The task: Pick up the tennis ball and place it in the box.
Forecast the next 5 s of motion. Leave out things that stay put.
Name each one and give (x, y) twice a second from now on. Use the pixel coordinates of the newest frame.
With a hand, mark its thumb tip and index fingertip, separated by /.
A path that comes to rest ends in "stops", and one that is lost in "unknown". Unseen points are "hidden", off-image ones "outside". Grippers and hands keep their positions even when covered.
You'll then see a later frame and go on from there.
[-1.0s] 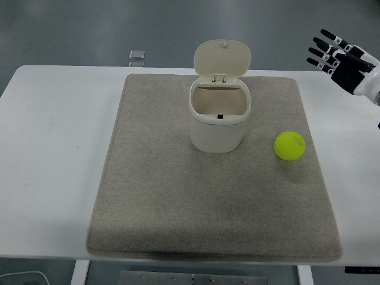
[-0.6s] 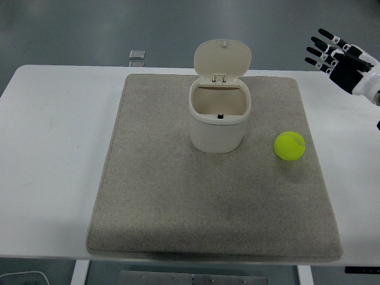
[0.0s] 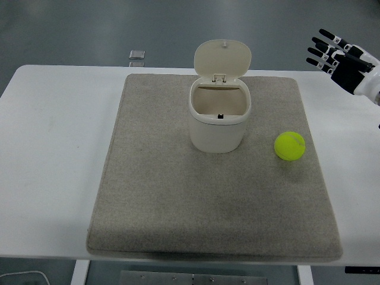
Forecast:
yellow tennis ball: (290, 146) (290, 146) (290, 146) (290, 146) (290, 146) (290, 146) (290, 146) (290, 146) (290, 146) (290, 144) (291, 138)
black and white robot hand: (335, 57)/(320, 31) (330, 63)/(316, 36) (330, 57)/(331, 33) (325, 83)/(319, 49) (313, 116)/(299, 76) (305, 146)/(285, 107) (300, 162)/(281, 124) (295, 163)/(276, 125) (293, 163)/(274, 126) (290, 162)/(273, 130) (289, 154)/(274, 127)

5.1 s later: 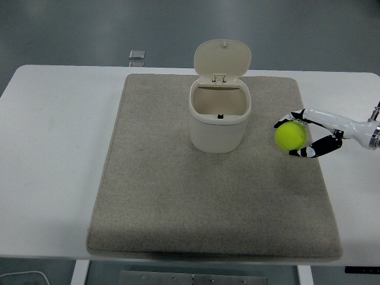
yellow tennis ball: (291, 137) (281, 109) (246, 91) (228, 87) (229, 88) (225, 116) stops
black and white robot hand: (289, 153)/(274, 126) (280, 127)/(262, 98) (246, 111)/(226, 81) (226, 106)/(210, 75) (227, 106)/(211, 74) (236, 115)/(216, 70) (266, 103)/(249, 62) (289, 78)/(284, 45) (299, 67)/(296, 42) (315, 63)/(306, 41) (315, 63)/(303, 44)

